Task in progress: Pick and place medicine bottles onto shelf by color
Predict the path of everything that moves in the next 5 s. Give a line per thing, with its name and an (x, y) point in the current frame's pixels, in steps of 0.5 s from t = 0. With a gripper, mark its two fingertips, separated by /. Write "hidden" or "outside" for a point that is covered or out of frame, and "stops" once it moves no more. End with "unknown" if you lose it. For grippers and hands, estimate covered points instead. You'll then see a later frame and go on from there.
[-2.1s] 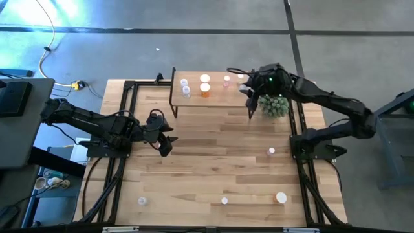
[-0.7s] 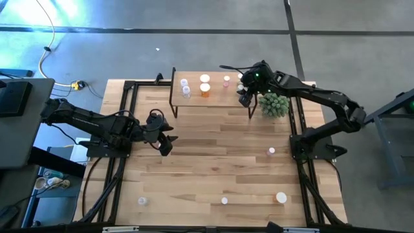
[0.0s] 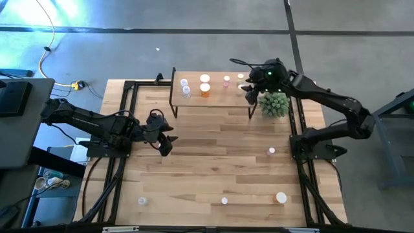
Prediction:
robot's left gripper: (174, 129)/(178, 137) (170, 147)/(171, 157) (166, 156)/(167, 165) (160, 170)/(161, 180) (156, 174)/(156, 184) (139, 178)/(138, 189) (134, 182)/(132, 193) (137, 183)/(133, 196) (140, 195)/(136, 208) (146, 196)/(142, 209) (146, 196)/(143, 207)
robot's right gripper: (241, 87)/(245, 82) (244, 107)/(247, 101) (239, 116)/(242, 109) (241, 120)/(243, 112) (241, 122)/(243, 114) (238, 126)/(241, 119) (237, 134)/(240, 126) stops

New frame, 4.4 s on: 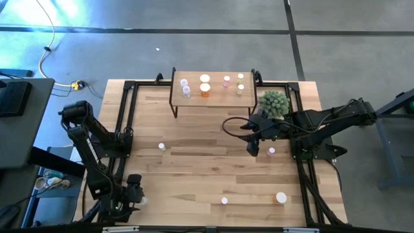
clear white bottle: (143, 201) (143, 201) (144, 201) (151, 178) (163, 140) (174, 102) (182, 87) (184, 88) (182, 81) (186, 90) hidden
robot's left gripper: (144, 196)/(140, 209) (147, 195)/(144, 207) (145, 198)/(143, 205) (162, 184)/(161, 190) (178, 138)/(178, 144) (177, 94)/(179, 99) (177, 87)/(180, 92) (178, 81)/(181, 86) (175, 73)/(179, 78) (187, 86)/(189, 92) (188, 97)/(190, 103)

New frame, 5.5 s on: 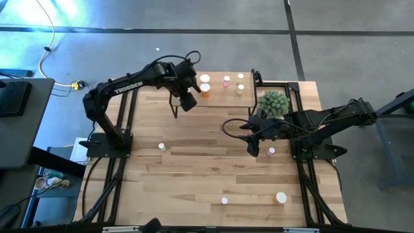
robot's left gripper: (187, 95)/(189, 99) (185, 93)/(188, 97) (185, 96)/(188, 100) (186, 95)/(188, 100) (185, 95)/(189, 100) (184, 94)/(189, 101) (181, 91)/(185, 98) (184, 99)/(187, 107) (190, 103)/(194, 111) stops

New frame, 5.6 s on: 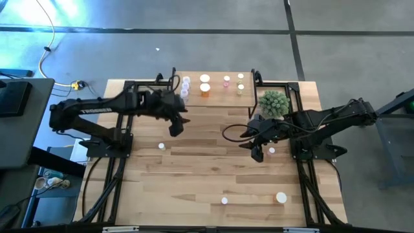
pink bottle with white cap: (224, 201) (224, 201) (224, 201) (224, 201) hidden hidden hidden (214, 169) (223, 121) (232, 81) (230, 82)
robot's left gripper: (188, 112)/(190, 121) (190, 132)/(192, 141) (191, 145)/(192, 154) stops
robot's right gripper: (239, 146)/(240, 138) (238, 156)/(238, 146) (230, 179)/(228, 168) (224, 204)/(220, 193) (224, 207)/(219, 197) (225, 207)/(221, 198) (224, 206)/(222, 200) (213, 185)/(212, 179) (214, 116)/(217, 111) (231, 74)/(235, 70) (228, 82)/(231, 78)

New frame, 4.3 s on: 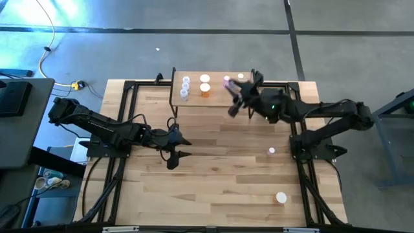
robot's right gripper: (225, 87)/(229, 82) (232, 77)/(236, 74) (223, 88)/(226, 85) (225, 84)/(228, 81) (224, 89)/(227, 87) (224, 91)/(227, 88) (222, 91)/(226, 86) (223, 88)/(228, 84) (237, 103)/(240, 97) (247, 130)/(250, 124) (258, 145)/(262, 141)

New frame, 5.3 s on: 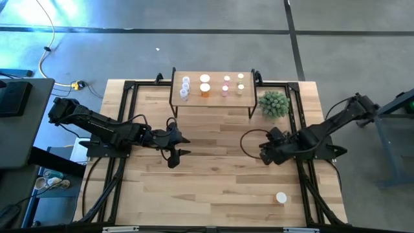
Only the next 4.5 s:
robot's right gripper: (261, 150)/(266, 146) (268, 151)/(273, 147) (272, 144)/(277, 140) (272, 145)/(278, 140) (269, 149)/(275, 144) (268, 150)/(276, 147) (268, 151)/(276, 148) (268, 150)/(276, 149) (270, 150)/(275, 149) (262, 154)/(267, 153)

